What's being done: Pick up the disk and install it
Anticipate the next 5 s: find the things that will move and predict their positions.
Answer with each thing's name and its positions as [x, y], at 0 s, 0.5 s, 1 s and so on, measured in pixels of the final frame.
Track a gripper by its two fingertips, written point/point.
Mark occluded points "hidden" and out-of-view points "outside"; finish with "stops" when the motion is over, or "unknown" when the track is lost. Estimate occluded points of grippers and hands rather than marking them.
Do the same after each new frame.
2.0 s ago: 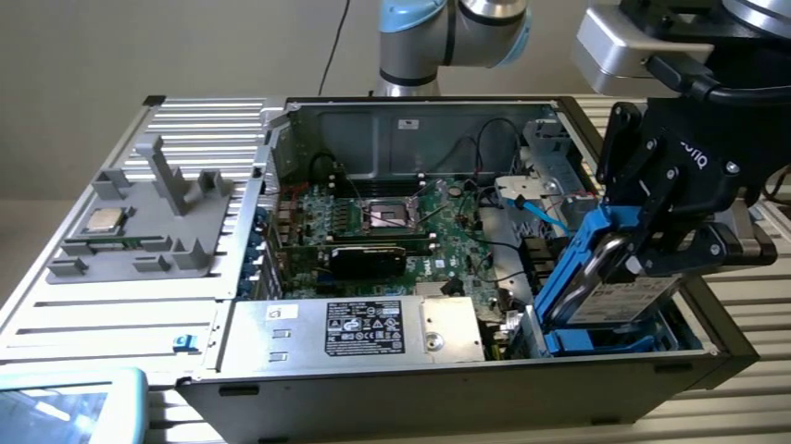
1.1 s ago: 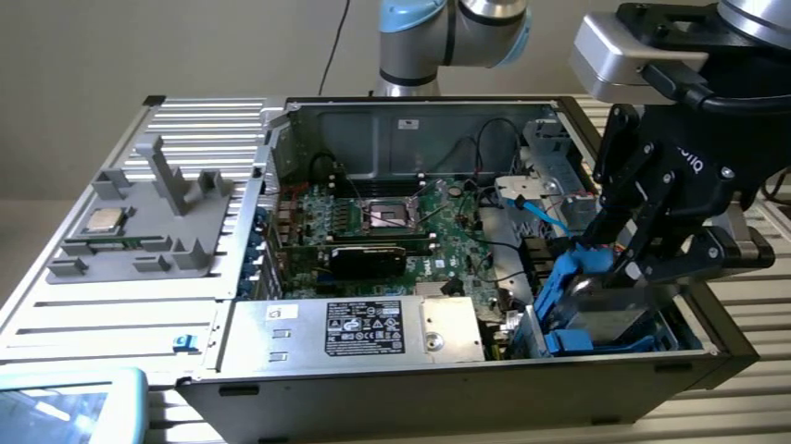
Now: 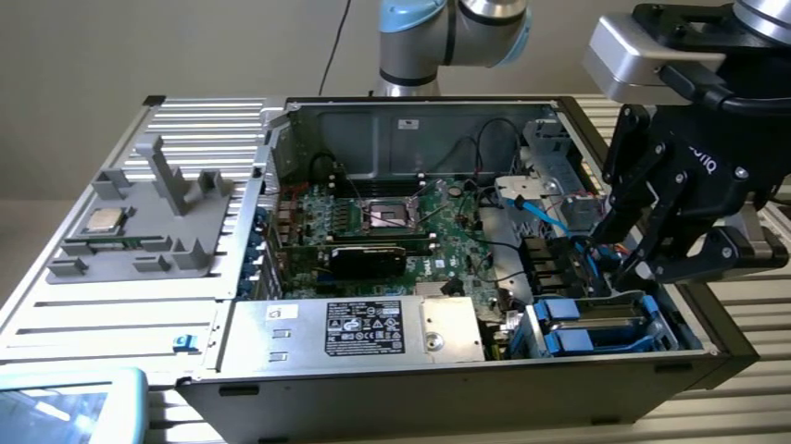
gripper: [608, 240]/[628, 279] [611, 240]/[630, 278] [611, 240]/[630, 278] [611, 240]/[630, 278] [612, 235]/[634, 279] [621, 227]/[649, 279] [644, 226]/[674, 276] [662, 225]/[694, 275] [661, 221]/[690, 271] [660, 222]/[688, 272] [656, 225]/[682, 275]

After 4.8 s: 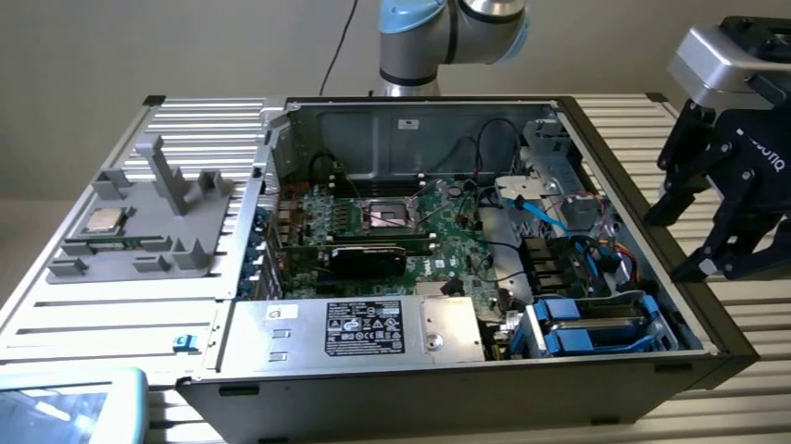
gripper: [658, 224]/[685, 273] [653, 228]/[677, 277] [647, 229]/[669, 277] [643, 226]/[665, 274] [632, 221]/[652, 266] [630, 226]/[646, 271] [623, 227]/[636, 270] [610, 227]/[622, 269] [605, 226]/[616, 267] stops

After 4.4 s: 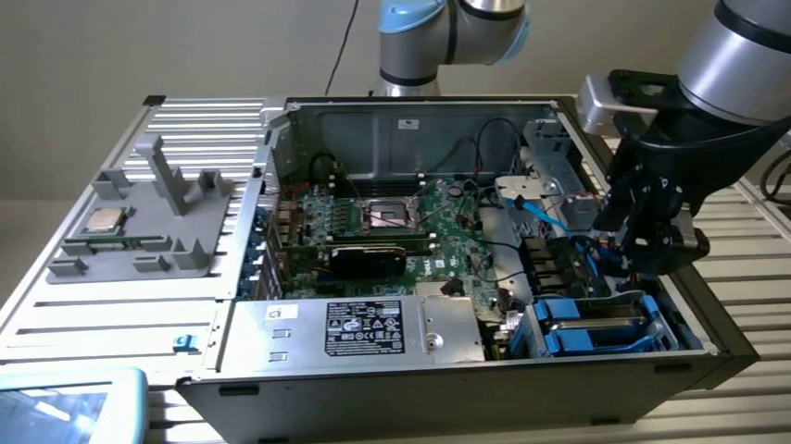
gripper: [605, 228]/[615, 269] [605, 229]/[613, 269] [604, 229]/[610, 269] [605, 229]/[609, 269] [603, 231]/[605, 271] [604, 232]/[606, 272] [605, 233]/[606, 272] [606, 234]/[606, 274] [604, 235]/[603, 275] [603, 239]/[603, 272] [603, 246]/[602, 266]

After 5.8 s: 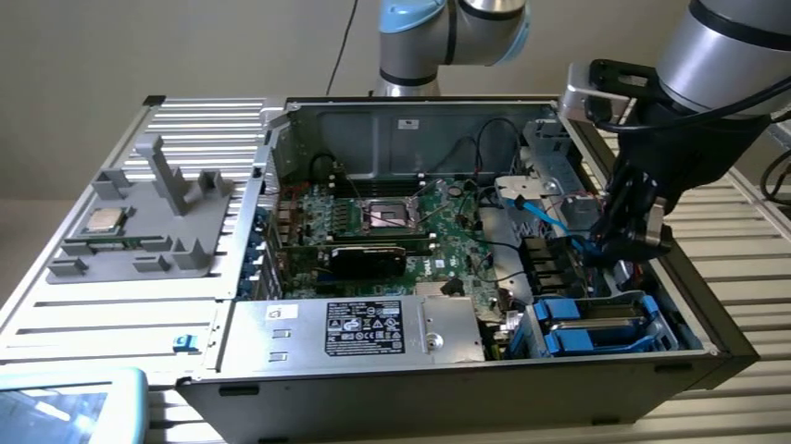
gripper: [601, 239]/[601, 259] [600, 236]/[600, 255] [599, 242]/[599, 261] [601, 247]/[602, 267] [596, 249]/[597, 268] [598, 251]/[598, 271] stops

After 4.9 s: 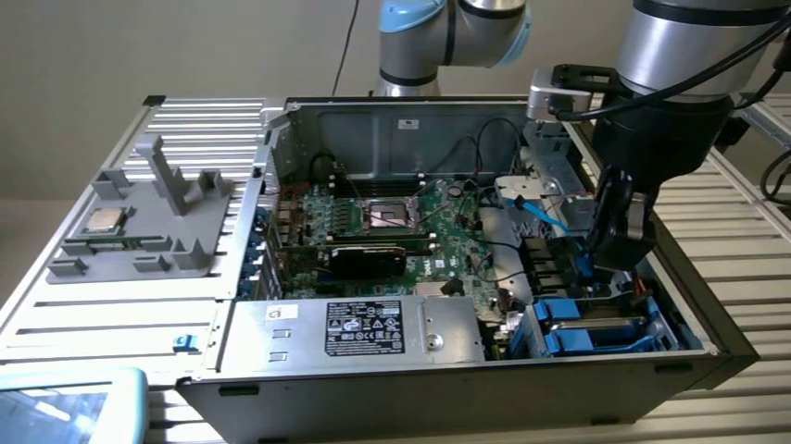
gripper: [597, 250]/[597, 276] [600, 245]/[601, 271] [612, 231]/[613, 257] [625, 214]/[627, 240] [633, 211]/[636, 238] [641, 217]/[644, 245] [643, 220]/[646, 249] stops

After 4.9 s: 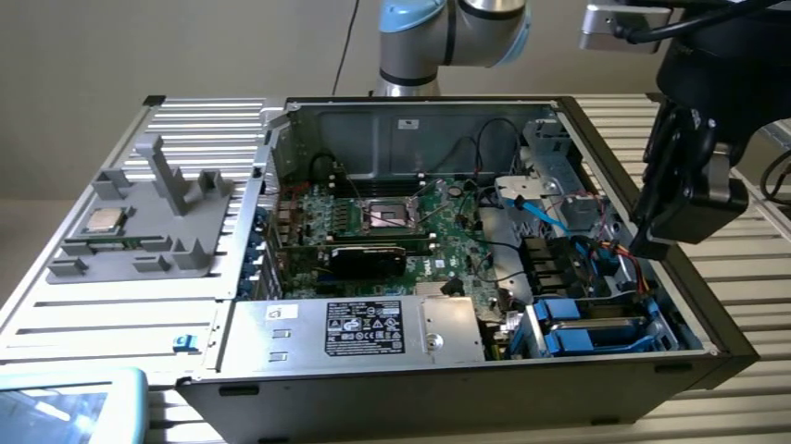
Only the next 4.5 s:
gripper: [644, 221]/[647, 251] [643, 219]/[645, 250] [644, 220]/[645, 253] [639, 224]/[643, 256] [636, 223]/[643, 256] [635, 225]/[645, 259] [638, 232]/[649, 267] [639, 234]/[650, 270] [635, 228]/[647, 264] [631, 225]/[643, 261]

